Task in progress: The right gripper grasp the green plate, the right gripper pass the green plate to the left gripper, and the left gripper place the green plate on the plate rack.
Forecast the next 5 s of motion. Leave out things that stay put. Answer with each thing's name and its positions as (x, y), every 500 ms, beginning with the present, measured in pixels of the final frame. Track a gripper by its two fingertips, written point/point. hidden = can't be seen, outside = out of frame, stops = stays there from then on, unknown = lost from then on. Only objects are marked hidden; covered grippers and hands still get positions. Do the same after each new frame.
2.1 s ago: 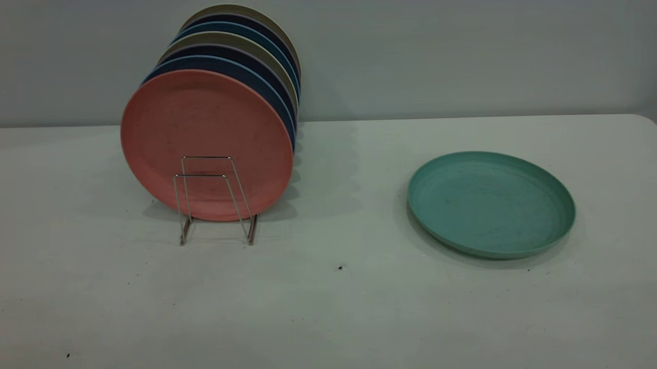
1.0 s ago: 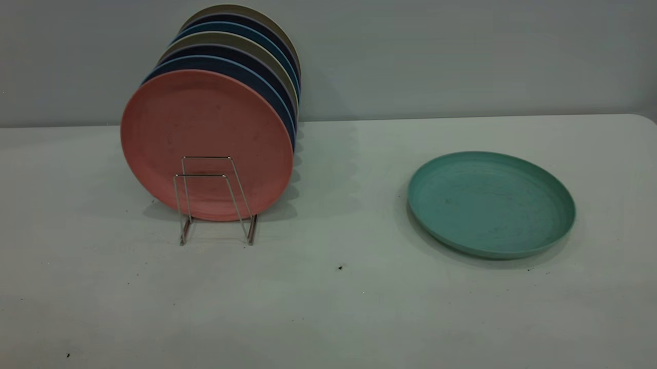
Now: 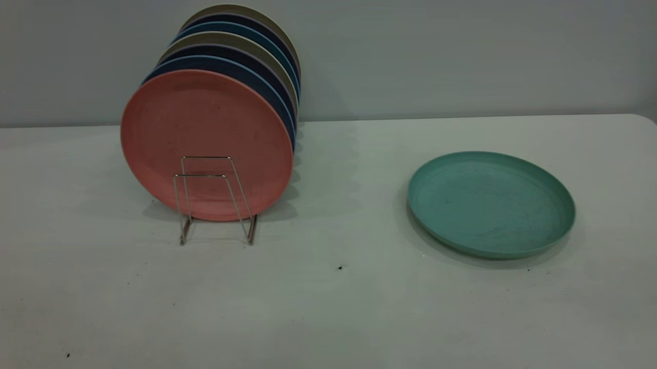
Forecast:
green plate: (492, 204) (492, 204) (492, 204) (492, 204) (496, 204) (506, 204) (510, 205) (439, 212) (375, 184) (330, 180) (286, 174)
robot's left gripper: outside outside outside outside outside outside (85, 112)/(114, 93) (224, 159)/(249, 144) (247, 195)/(270, 181) (251, 185)/(271, 172) (243, 186)/(251, 182)
robot's right gripper: outside outside (550, 146)/(583, 153) (562, 192)/(589, 202) (550, 206)/(576, 214) (557, 214)/(559, 215) (579, 177)/(580, 178) (503, 180)/(504, 180) (443, 160)/(444, 160) (387, 147)/(388, 148) (390, 145)/(415, 162)

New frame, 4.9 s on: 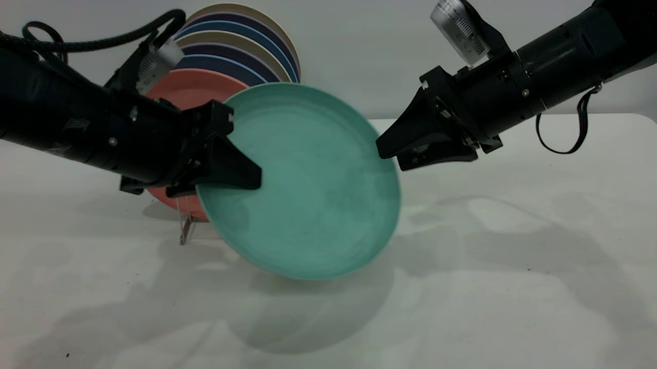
green plate: (299, 181) (244, 152) (208, 127) (188, 106) (168, 86) (177, 104) (195, 147) (201, 161) stops
robot's left gripper: (250, 183)/(258, 179) (234, 144)/(241, 145) (175, 35)/(175, 43) (179, 23)/(177, 32) (158, 24)/(157, 33) (169, 50)/(168, 58) (188, 92)/(187, 101) (187, 84)/(183, 113) (153, 44)/(158, 70) (34, 40)/(76, 39) outside
robot's right gripper: (383, 147)/(401, 160) (476, 108)/(499, 132) (512, 133)/(532, 149) (514, 136)/(534, 152) (514, 137)/(535, 152) (514, 137)/(535, 152) (517, 141)/(538, 155) (517, 141)/(538, 155) (507, 138)/(529, 152) (591, 137)/(633, 125) outside

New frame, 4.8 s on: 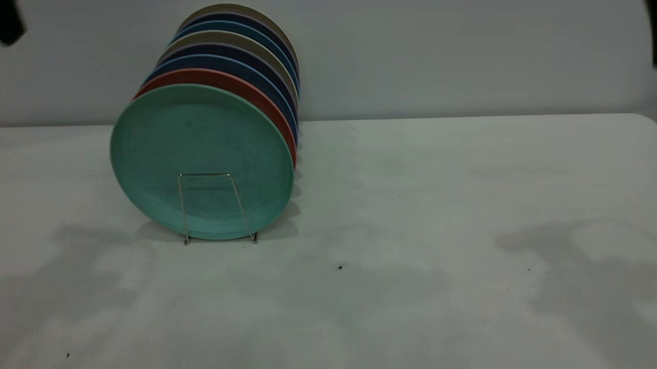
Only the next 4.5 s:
robot's left gripper: outside/(9, 37) outside outside outside outside outside outside outside stops

